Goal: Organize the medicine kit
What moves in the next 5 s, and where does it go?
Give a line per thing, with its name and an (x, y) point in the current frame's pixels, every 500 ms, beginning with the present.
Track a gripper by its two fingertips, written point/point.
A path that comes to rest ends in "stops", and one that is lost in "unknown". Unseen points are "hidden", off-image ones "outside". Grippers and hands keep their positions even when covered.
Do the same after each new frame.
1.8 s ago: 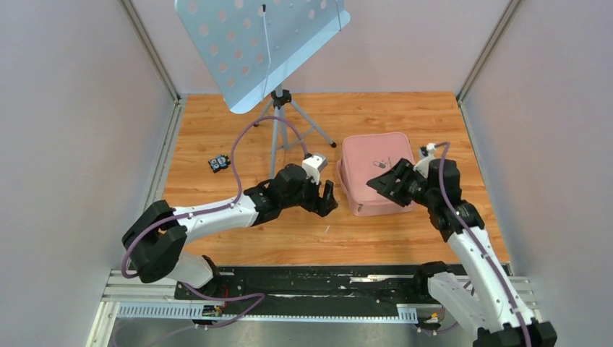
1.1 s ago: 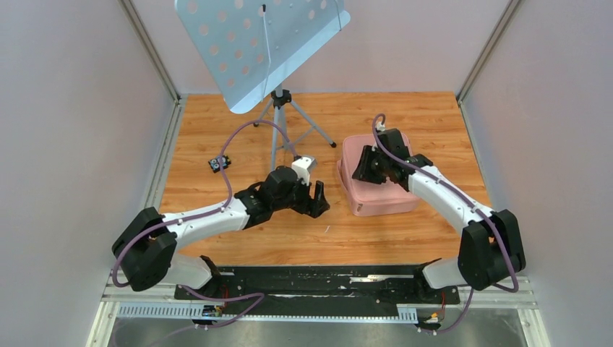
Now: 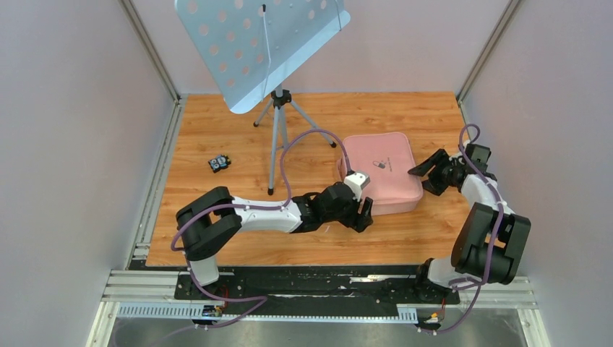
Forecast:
robot's left gripper: (356, 212)/(373, 222) (357, 209)/(372, 219) (337, 190)/(354, 199) (347, 174)/(366, 182) (344, 167)/(365, 174) (334, 166)/(356, 173) (356, 165)/(374, 174) (345, 176)/(363, 190) (333, 196)/(351, 208) (331, 190)/(342, 200) (345, 194)/(353, 204)
robot's right gripper: (410, 170)/(419, 182) (412, 171)/(412, 172) (409, 166)/(419, 179) (407, 160)/(417, 174) (406, 159)/(417, 174) (406, 159)/(417, 174) (408, 164)/(420, 178) (415, 174)/(420, 180) stops

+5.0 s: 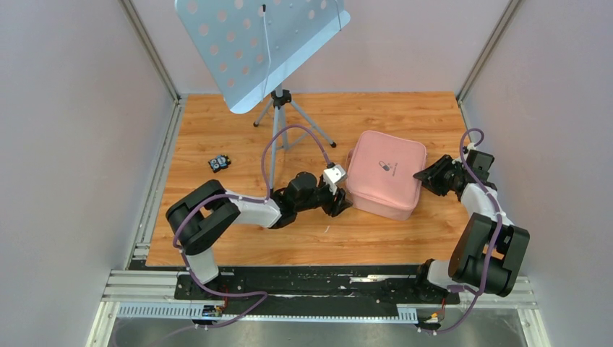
robot's left gripper: (345, 193)/(353, 204) (348, 192)/(350, 195) (349, 194)/(349, 194) (345, 191)/(345, 191) (348, 196)/(348, 196) (356, 206)/(356, 206) (355, 207)/(355, 207) (353, 204)/(353, 204) (348, 201)/(348, 201) (349, 193)/(349, 193) (352, 186)/(352, 186)
robot's right gripper: (415, 175)/(420, 180) (415, 175)/(419, 180) (415, 174)/(420, 179) (413, 174)/(426, 190) (397, 196)/(401, 212) (392, 199)/(394, 210) (394, 202)/(394, 203) (396, 200)/(397, 202) (398, 202)/(399, 203) (404, 201)/(404, 202) (411, 198)/(412, 200)

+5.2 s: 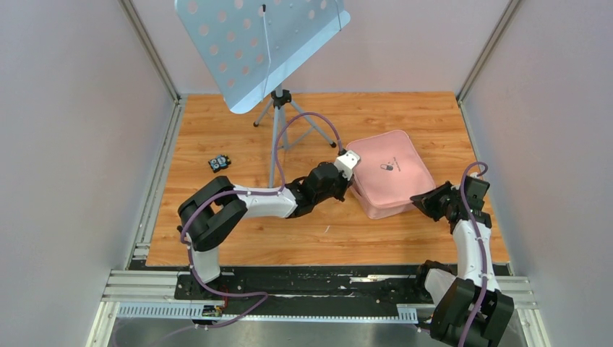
pink medicine kit case: (391, 174) (391, 174) (391, 174) (391, 174) (392, 176) (398, 183) (401, 189) (401, 189) (398, 182) stops
robot's left gripper: (350, 180)/(350, 180) (330, 174)/(346, 186) (306, 167)/(329, 180) (280, 189)/(305, 198) (283, 197)/(306, 207) (287, 201)/(310, 211) (321, 190)/(344, 203) (348, 172)/(370, 185) (356, 175)/(375, 188) (364, 222)/(380, 240) (347, 189)/(365, 206)
robot's right gripper: (414, 198)/(415, 200) (419, 188)/(428, 204) (407, 151)/(425, 163) (344, 162)/(357, 161) (352, 160)/(353, 159) (364, 191)/(367, 190) (408, 170)/(431, 183) (427, 187)/(440, 212) (425, 173)/(436, 197) (435, 141)/(449, 164) (445, 150)/(461, 175)

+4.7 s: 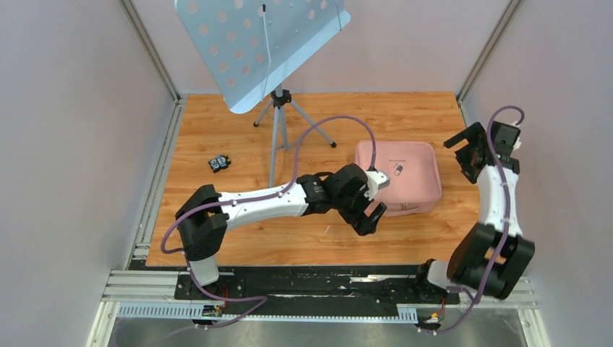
pink medicine kit case: (398, 178) (398, 178) (398, 178) (399, 175) (410, 174) (410, 174) (410, 174) (416, 174) stops
robot's left gripper: (357, 211)/(374, 231) (347, 172)/(366, 188) (353, 168)/(372, 182) (362, 174)/(380, 187) (366, 204)/(382, 222) (322, 185)/(342, 199) (308, 196)/(329, 209) stops
robot's right gripper: (447, 144)/(463, 169) (420, 172)/(433, 197) (410, 187)/(420, 213) (419, 171)/(430, 196) (436, 156)/(451, 180) (367, 179)/(388, 181) (373, 186)/(384, 182) (388, 185)/(389, 184) (383, 182)/(404, 179) (413, 133)/(428, 142) (399, 128)/(412, 136)

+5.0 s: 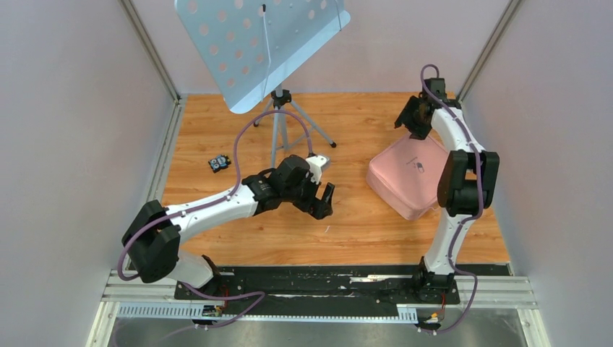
pink medicine kit case: (417, 174) (397, 168) stops
robot's left gripper: (312, 199)/(331, 212) (318, 199)/(337, 212) (332, 188)/(348, 203) (350, 182)/(359, 201) (354, 187)/(358, 207) (356, 183)/(359, 203) (359, 182)/(360, 199) (357, 189)/(358, 202) (360, 185)/(361, 197) (356, 177)/(360, 192) (360, 182)/(363, 195)
robot's right gripper: (397, 127)/(410, 136) (359, 135)/(371, 141) (412, 132)/(427, 143) (431, 154)/(444, 171) (427, 159)/(440, 176) stops

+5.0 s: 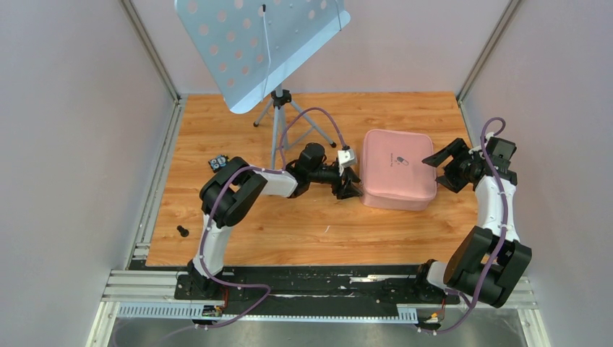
pink medicine kit case: (398, 170) (401, 171) (401, 171) (401, 171) (401, 171) (398, 172) (393, 173) (387, 173) (383, 179) (383, 184) (385, 189)
robot's left gripper: (360, 182)/(363, 195) (365, 185)/(366, 191) (365, 189)/(366, 198) (366, 191)/(367, 197) (367, 193)/(367, 193) (361, 191)/(362, 192) (355, 192)/(356, 193) (350, 193)/(350, 193) (345, 201)/(345, 201) (351, 214)/(352, 214) (356, 220)/(366, 231)
robot's right gripper: (425, 160)/(437, 177) (424, 160)/(436, 177) (425, 160)/(438, 176) (425, 160)/(438, 176) (426, 160)/(438, 176) (431, 163)/(445, 180) (424, 175)/(431, 184) (422, 181)/(423, 182) (419, 186)/(419, 187) (418, 185)/(419, 186) (422, 175)/(430, 192)

